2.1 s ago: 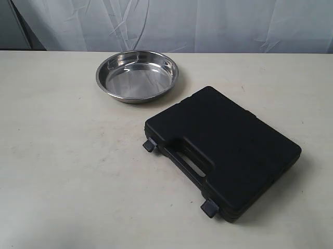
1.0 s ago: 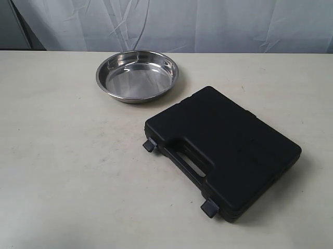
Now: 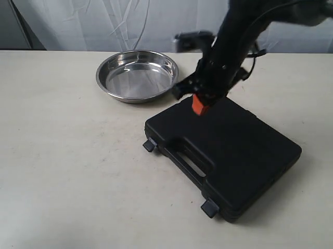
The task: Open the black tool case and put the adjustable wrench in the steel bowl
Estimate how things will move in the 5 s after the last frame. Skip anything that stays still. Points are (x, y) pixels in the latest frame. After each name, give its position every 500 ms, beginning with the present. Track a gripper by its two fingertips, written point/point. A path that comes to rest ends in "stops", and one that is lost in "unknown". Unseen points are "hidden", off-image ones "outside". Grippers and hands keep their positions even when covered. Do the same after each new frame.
black tool case: (223, 151) (223, 151) (222, 152) (222, 152) (222, 153) (223, 150) (225, 142) (259, 120) (268, 122) (277, 124) (281, 125)
black-handled adjustable wrench: hidden hidden hidden hidden hidden hidden (225, 145) (248, 133) (253, 132) (257, 132) (259, 131)
robot's right gripper: (197, 108)/(198, 108) (172, 145)/(186, 137) (159, 158)/(172, 150) (168, 156)/(181, 147) (166, 166)/(179, 157) (168, 153)/(175, 148) (199, 96)/(205, 90) (259, 50)/(264, 45) (319, 26)/(319, 25) (321, 35)/(322, 35) (221, 100)/(221, 99)

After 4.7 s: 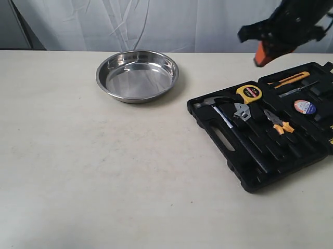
robot's right gripper: (255, 61)/(255, 61) (224, 112)/(224, 112) (295, 153)/(295, 153) (279, 90)/(279, 90) (246, 112)/(246, 112) (244, 114)/(265, 112) (242, 128)/(263, 125) (245, 132)/(260, 130) (250, 129)/(260, 127) (251, 124)/(261, 123) (254, 111)/(255, 111)

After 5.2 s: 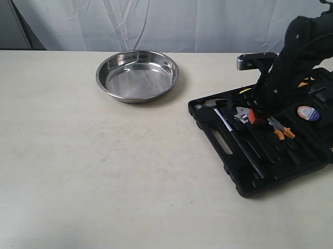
black-handled adjustable wrench: (257, 134) (257, 134) (257, 134) (251, 105) (215, 68) (169, 49) (156, 44) (162, 42) (163, 54) (166, 71) (166, 76)
round steel bowl: (137, 77) (137, 77) (137, 77) (137, 77) (137, 77) (137, 77) (137, 77) (137, 77) (143, 77) (155, 83) (156, 86)
robot's right gripper: (252, 118)/(253, 118) (243, 132)/(260, 130) (247, 136)/(257, 134) (248, 110)/(259, 109) (197, 60)/(207, 59) (157, 46)/(164, 43) (145, 42)/(151, 40) (155, 41)/(160, 39) (157, 53)/(161, 52) (162, 73)/(167, 74) (159, 75)/(164, 75)

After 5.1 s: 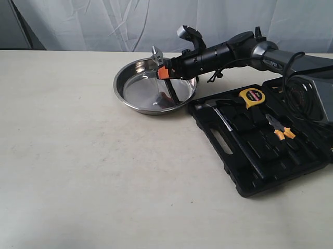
black-handled adjustable wrench: (166, 76) (163, 82) (156, 94) stops
robot's right gripper: (158, 75)/(164, 76) (158, 79)/(163, 79) (153, 68)/(163, 68) (170, 61)/(170, 61) (211, 55)/(211, 55) (284, 63)/(284, 63) (322, 175)/(322, 175) outside outside outside outside

